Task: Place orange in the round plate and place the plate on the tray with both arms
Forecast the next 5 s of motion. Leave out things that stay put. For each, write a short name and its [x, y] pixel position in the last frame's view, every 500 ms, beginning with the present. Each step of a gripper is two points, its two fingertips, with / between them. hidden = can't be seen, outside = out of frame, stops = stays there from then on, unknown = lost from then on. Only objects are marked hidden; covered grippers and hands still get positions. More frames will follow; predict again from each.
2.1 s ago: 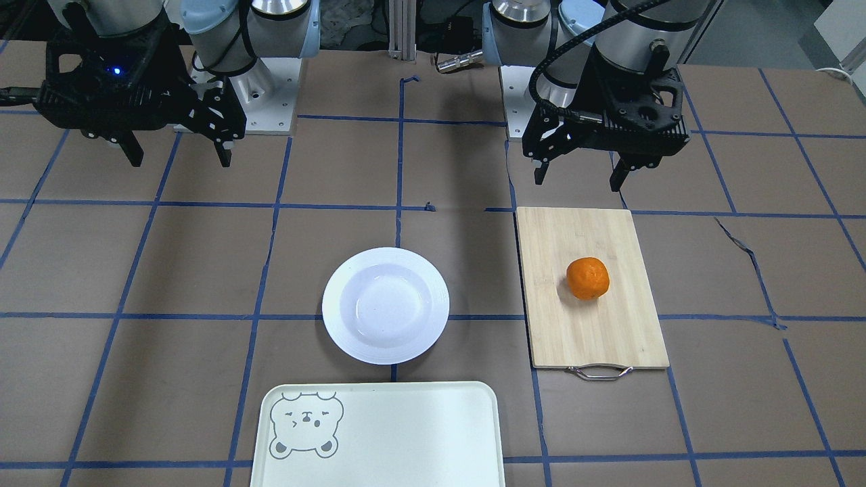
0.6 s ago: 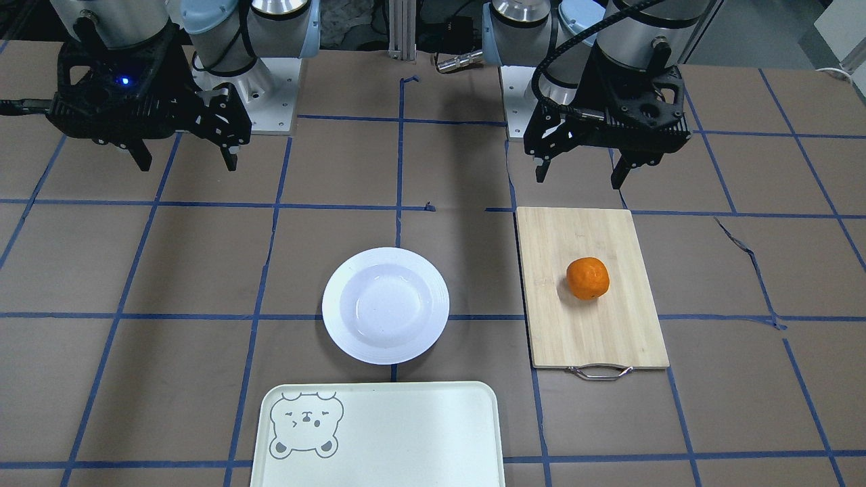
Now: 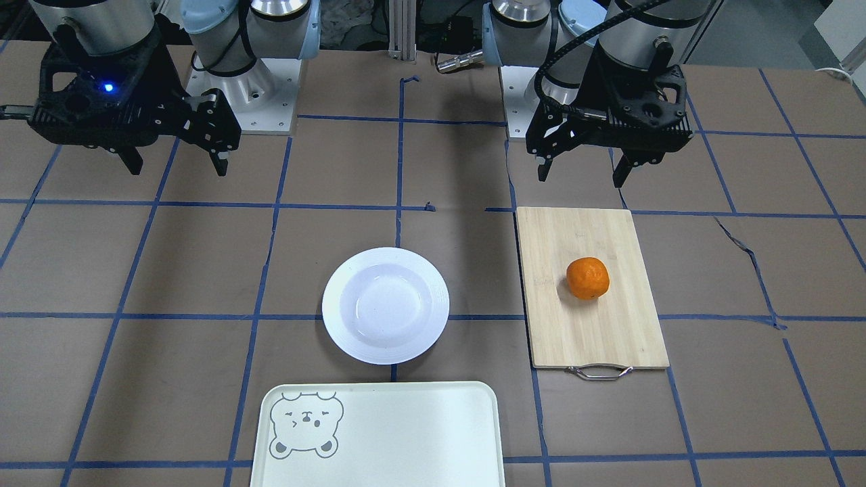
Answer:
orange: [587, 279] [587, 279] [587, 279] [587, 279] [586, 281] [586, 283] [527, 283] [466, 284] [397, 293] [388, 294] [385, 294]
robot's left gripper: [617, 177]/[548, 173] [641, 177]/[575, 177] [653, 219]/[600, 227] [630, 261]/[583, 264] [618, 274]/[577, 277] [604, 278]/[569, 279] [532, 274]/[497, 279] [440, 281]/[406, 290] [415, 284]/[375, 295] [450, 290]/[401, 301] [526, 244]/[469, 250]

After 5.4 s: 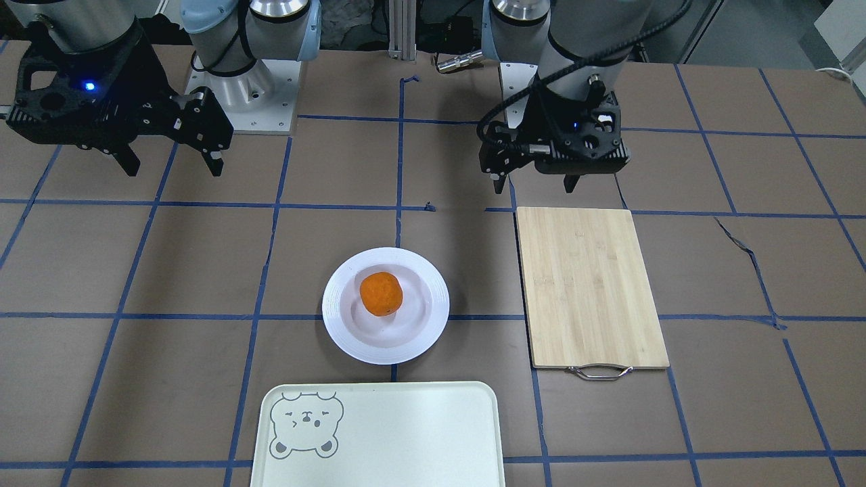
orange: [382, 294] [382, 294] [382, 294] [382, 294] [382, 294] [383, 293] [386, 292] [389, 291] [394, 295] [399, 305] [404, 314]
round white plate: [386, 306] [386, 306] [386, 306] [386, 306] [386, 306] [387, 305] [388, 304] [390, 303] [389, 308] [385, 317] [381, 327]
robot's left gripper: [567, 186]/[503, 188] [577, 166]/[513, 165] [579, 167]/[514, 166] stops
robot's right gripper: [216, 171]/[140, 171] [250, 187]/[181, 192] [297, 236]/[240, 244] [307, 286]/[258, 292] [330, 287]/[298, 299] [346, 286]/[318, 301] [356, 287]/[330, 304] [368, 283]/[344, 299] [365, 289]/[355, 295] [359, 293]/[357, 294] [355, 292]/[352, 293]

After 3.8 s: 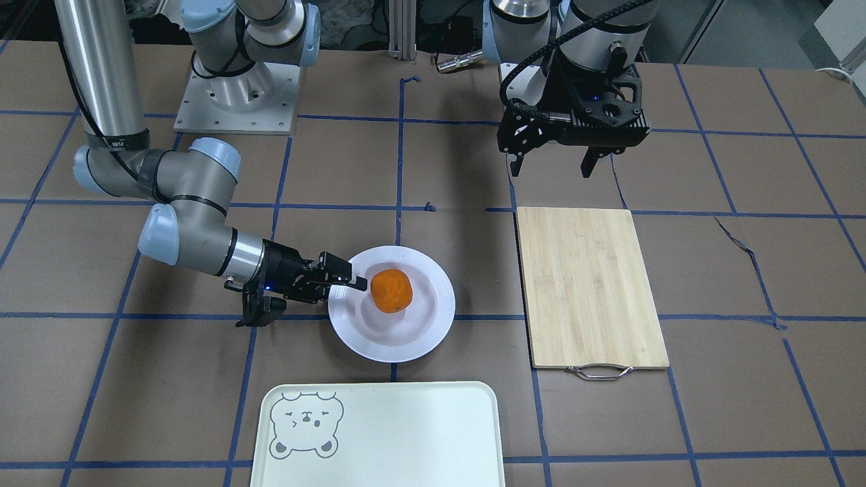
orange: [391, 291] [396, 300] [402, 309] [407, 319] [398, 390] [393, 428] [393, 434] [392, 440] stops
round white plate: [391, 303] [387, 313] [383, 322] [379, 332] [369, 397] [364, 431] [364, 436] [364, 441] stops
robot's right gripper: [368, 285]/[348, 298] [361, 292]/[358, 294] [357, 293]/[354, 295] [346, 305]/[343, 306] [327, 382]/[325, 382] [325, 429]/[323, 429] [328, 431]/[326, 431] [326, 433]/[320, 432] [290, 445]/[263, 443] [229, 410]/[187, 406] [222, 309]/[166, 306]

